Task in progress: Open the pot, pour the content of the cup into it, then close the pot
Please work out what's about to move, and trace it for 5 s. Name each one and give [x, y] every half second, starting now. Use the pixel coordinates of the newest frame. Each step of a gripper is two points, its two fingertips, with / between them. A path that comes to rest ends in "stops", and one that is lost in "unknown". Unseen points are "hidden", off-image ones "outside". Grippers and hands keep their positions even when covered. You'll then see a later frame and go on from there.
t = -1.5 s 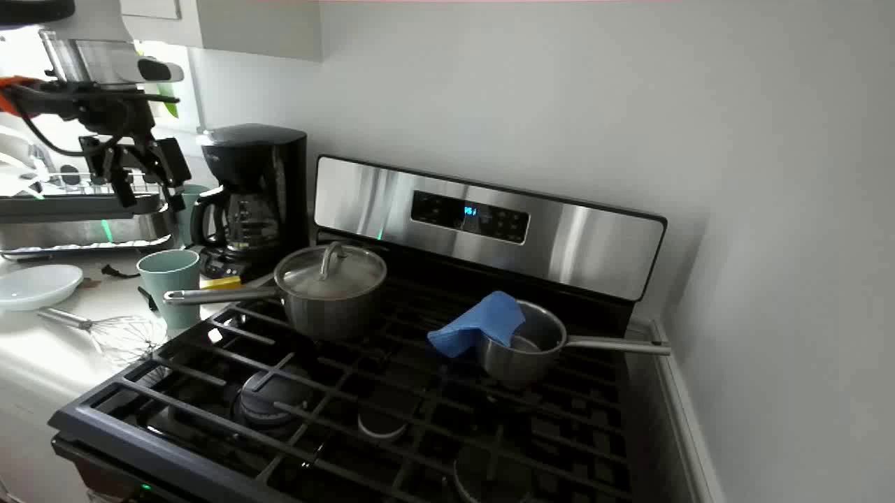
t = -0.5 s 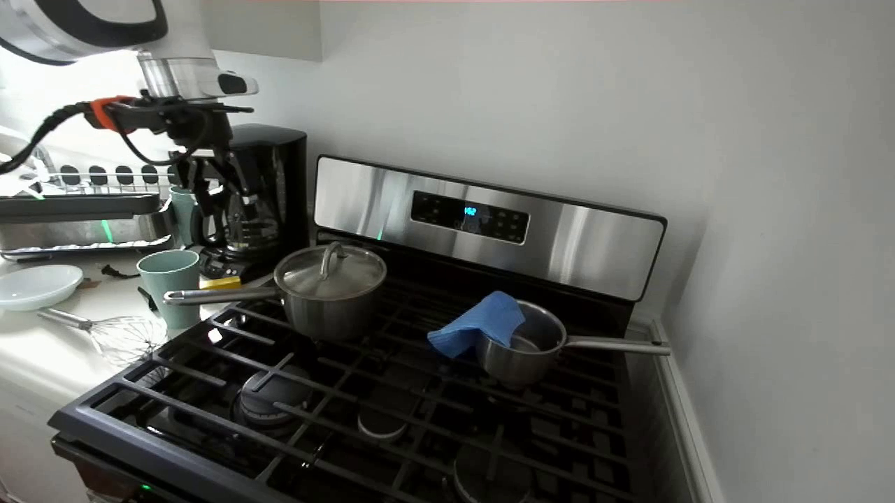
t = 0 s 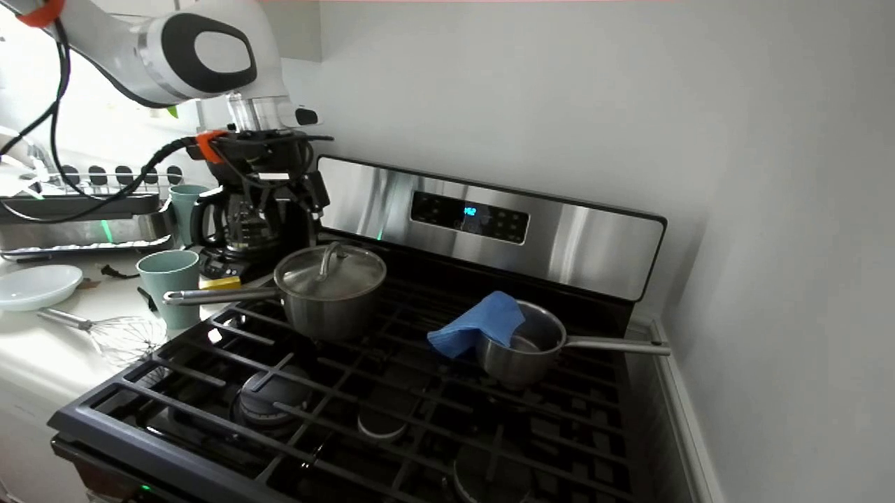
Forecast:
steel pot lid: [330, 271] [330, 271] [330, 271] [338, 272] [347, 271] [352, 278] [356, 288] [359, 297] [366, 307] [403, 350] [431, 400]
gripper: [317, 233]/[278, 232] [355, 234]/[316, 242] [366, 241]/[328, 253] [362, 254]/[344, 260] [359, 261]/[355, 262] [365, 258]/[361, 259] [381, 263]/[377, 264] [378, 286]/[373, 286] [383, 296]/[379, 296] [419, 335]/[414, 335] [447, 386]/[442, 384]

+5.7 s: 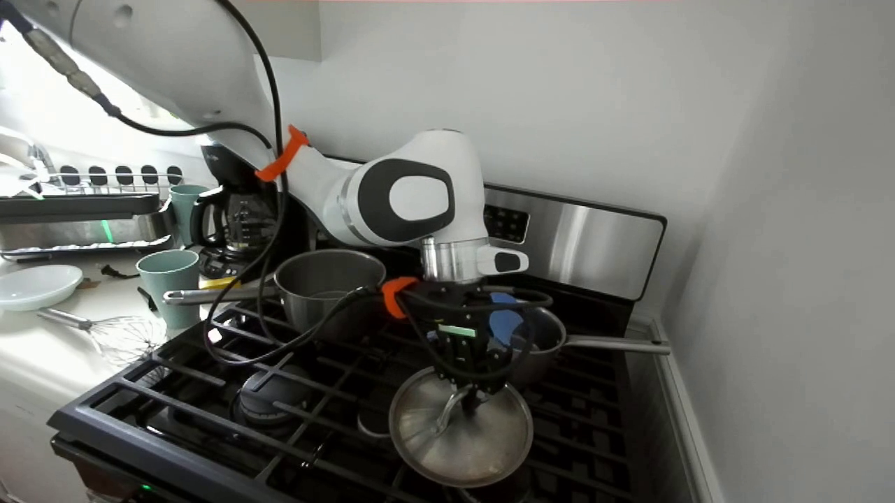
gripper: [476, 413]/[471, 411] [484, 430]/[479, 428] [490, 431]/[477, 427] [509, 424]/[468, 411] [500, 406]/[452, 387] [448, 341]/[407, 319] [363, 298]/[326, 274] [363, 302]/[325, 277] [299, 300]/[255, 274] [238, 282]/[192, 253] [219, 261]/[171, 237]

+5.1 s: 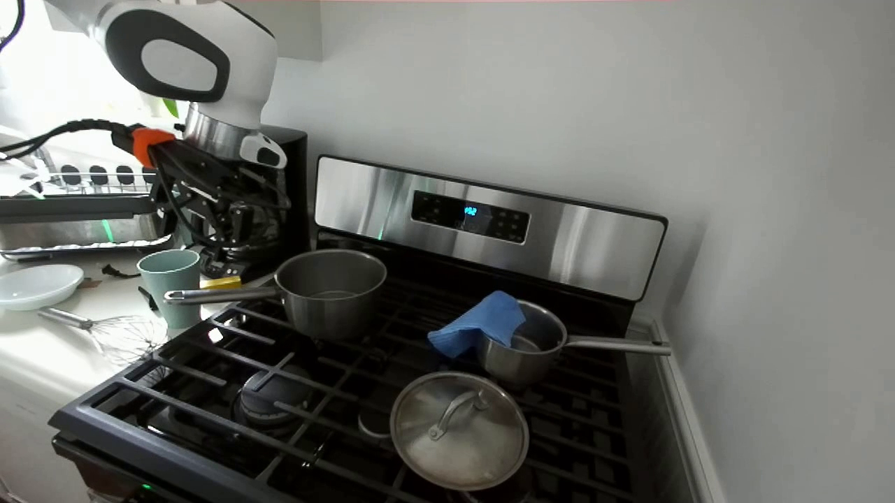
teal plastic cup: [172, 288] [172, 288] [172, 288] [172, 288] [172, 286] [173, 274] [187, 249] [216, 209] [260, 202] [325, 184] [358, 189]
gripper: [218, 261]/[170, 237] [215, 259]/[166, 236] [224, 262]/[174, 244] [220, 273]/[181, 261] [203, 276]/[191, 272] [201, 273]/[199, 272] [215, 244]/[213, 243] [236, 194]/[234, 193] [280, 183]/[278, 184] [336, 161]/[335, 162] [372, 154]/[370, 155]

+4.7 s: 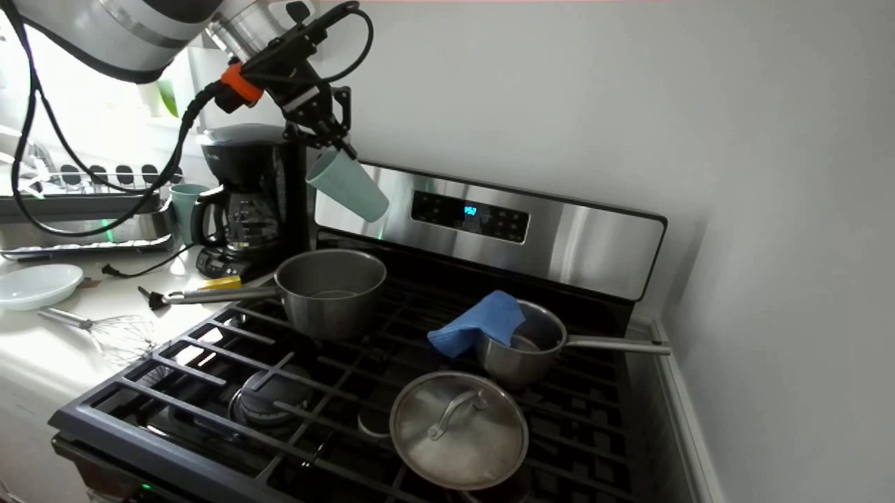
teal plastic cup: [348, 184] [363, 191] [373, 195] [378, 193] [385, 182] [388, 173] [390, 168] [390, 167] [387, 180] [372, 196] [337, 203]
gripper: [355, 158]/[353, 159] [369, 157]/[368, 158] [362, 172]/[361, 173] [364, 168]/[363, 170] [367, 156]/[367, 158] [367, 147]/[367, 149] [367, 143]/[367, 145] [368, 141]/[367, 144] [369, 152]/[368, 154] [360, 175]/[359, 177] [345, 180]/[343, 181]

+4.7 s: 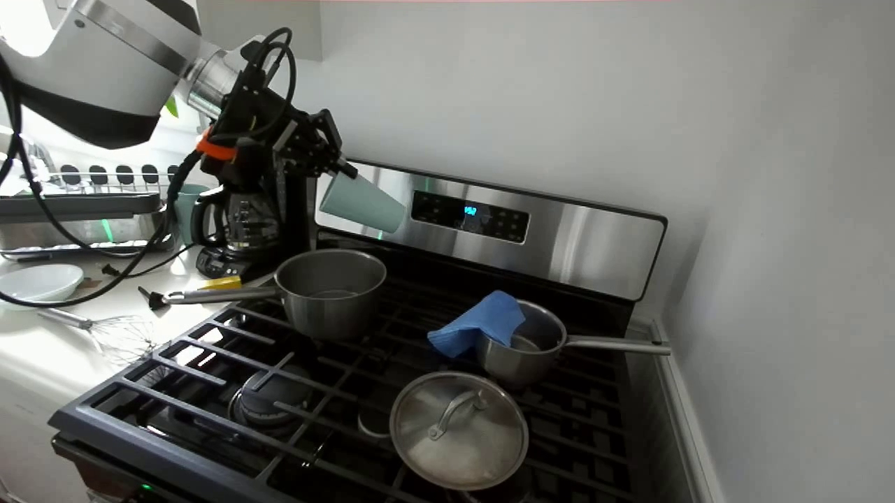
teal plastic cup: [362, 201] [315, 204] [267, 207] [218, 218] [179, 240] [175, 261] [180, 281] [181, 289] stops
gripper: [354, 176]/[353, 178] [328, 188]/[326, 189] [281, 187]/[279, 187] [235, 202]/[233, 202] [205, 222]/[202, 222] [202, 246]/[200, 246] [207, 266]/[205, 266] [209, 274]/[204, 274] [226, 267]/[194, 263] [266, 224]/[217, 215] [341, 221]/[294, 218]

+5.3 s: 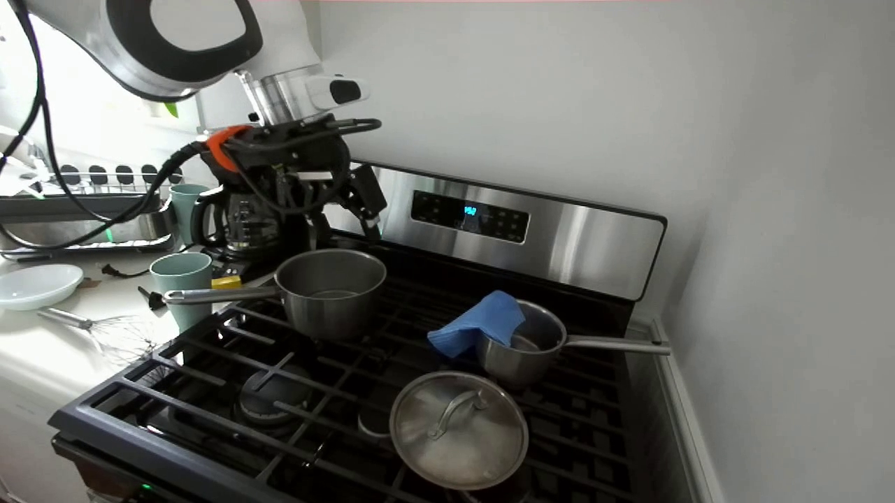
steel pot lid: [459, 430] [459, 430] [459, 430] [459, 430] [459, 430] [458, 430] [457, 427] [456, 424] [455, 417] [438, 389] [397, 339]
gripper: [376, 243]/[331, 241] [394, 281]/[355, 276] [408, 337]/[371, 324] [436, 393]/[400, 363] [459, 425]/[423, 381] [467, 417]/[443, 387] [466, 415]/[452, 399] [465, 413]/[459, 406] [465, 410]/[461, 405] [457, 377]/[452, 374] [422, 317]/[417, 315]

